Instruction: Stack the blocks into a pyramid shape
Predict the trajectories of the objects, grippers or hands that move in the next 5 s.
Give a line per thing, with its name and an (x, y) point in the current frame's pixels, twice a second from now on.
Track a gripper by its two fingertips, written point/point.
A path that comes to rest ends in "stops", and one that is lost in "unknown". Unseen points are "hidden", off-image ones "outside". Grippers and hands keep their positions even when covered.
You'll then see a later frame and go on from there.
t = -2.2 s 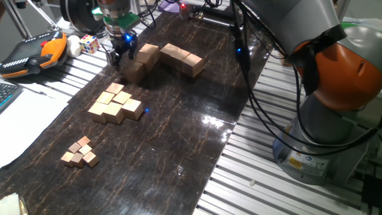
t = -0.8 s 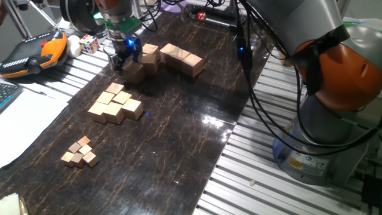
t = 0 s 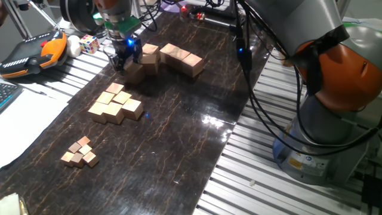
large wooden cube: (134, 72) (133, 69) (134, 64) (139, 56) (148, 45) (148, 45) (147, 45) (151, 42) (162, 34) (171, 38) (176, 39)
gripper: (123, 73)/(136, 64) (122, 72)/(134, 63) (123, 64)/(136, 57) (129, 54)/(143, 47) (137, 45)/(150, 37) (137, 44)/(149, 36) (137, 45)/(149, 36) (138, 44)/(150, 36) (151, 35)/(163, 26) (162, 38)/(173, 29) (167, 40)/(178, 31)

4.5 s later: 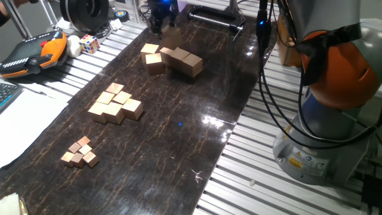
large wooden cube: (171, 38) (176, 39) (178, 39) (178, 39) (181, 40) (183, 44) (184, 47) (186, 50) stops
gripper: (162, 38)/(173, 29) (167, 40)/(178, 31) (169, 41)/(179, 31) (169, 41)/(179, 32) (172, 41)/(182, 33) (174, 44)/(184, 35) (176, 48)/(187, 40) stops

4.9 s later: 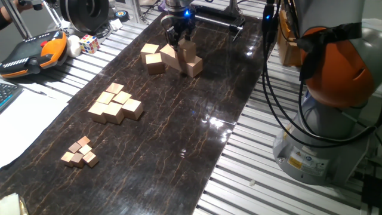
gripper: (177, 50)/(188, 42) (175, 50)/(188, 40) (168, 43)/(184, 32) (154, 47)/(172, 37) (146, 53)/(166, 45) (145, 58)/(165, 50) (143, 61)/(163, 54) (144, 63)/(164, 57) stops

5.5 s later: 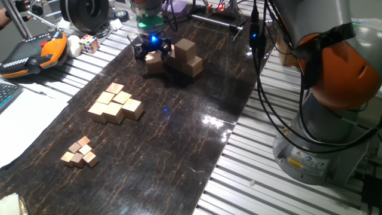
large wooden cube: (155, 63) (155, 63) (154, 61) (155, 50) (160, 41) (164, 38) (167, 39) (171, 42) (172, 43) stops
gripper: (145, 64)/(162, 60) (145, 64)/(161, 60) (145, 58)/(161, 55) (146, 49)/(163, 44) (152, 40)/(166, 34) (157, 40)/(170, 32) (162, 41)/(172, 33) (165, 44)/(175, 36) (166, 44)/(176, 36) stops

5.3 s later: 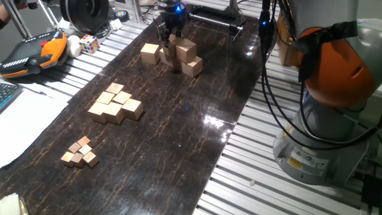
large wooden cube: (150, 54) (150, 54) (150, 54) (150, 54) (150, 54) (150, 54) (150, 54) (150, 54) (150, 54) (149, 47) (150, 40)
gripper: (167, 47)/(179, 37) (163, 40)/(176, 30) (153, 38)/(165, 27) (147, 43)/(159, 32) (146, 47)/(156, 36) (146, 51)/(155, 40) (146, 54)/(155, 43) (146, 56)/(155, 45) (147, 55)/(154, 47) (146, 48)/(153, 40) (147, 39)/(155, 32)

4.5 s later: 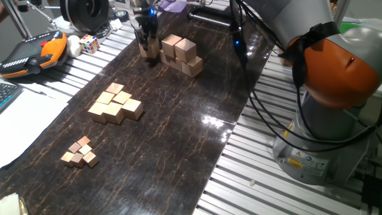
large wooden cube: (149, 47) (150, 40) (153, 33) (157, 28) (162, 24) (168, 26) (172, 28) (175, 30) (177, 32) stops
gripper: (146, 50)/(153, 42) (146, 40)/(155, 33) (148, 34)/(157, 27) (151, 28)/(161, 21) (158, 25)/(167, 17) (164, 27)/(174, 20) (168, 30)/(178, 23) (171, 33)/(181, 25) (173, 34)/(183, 26) stops

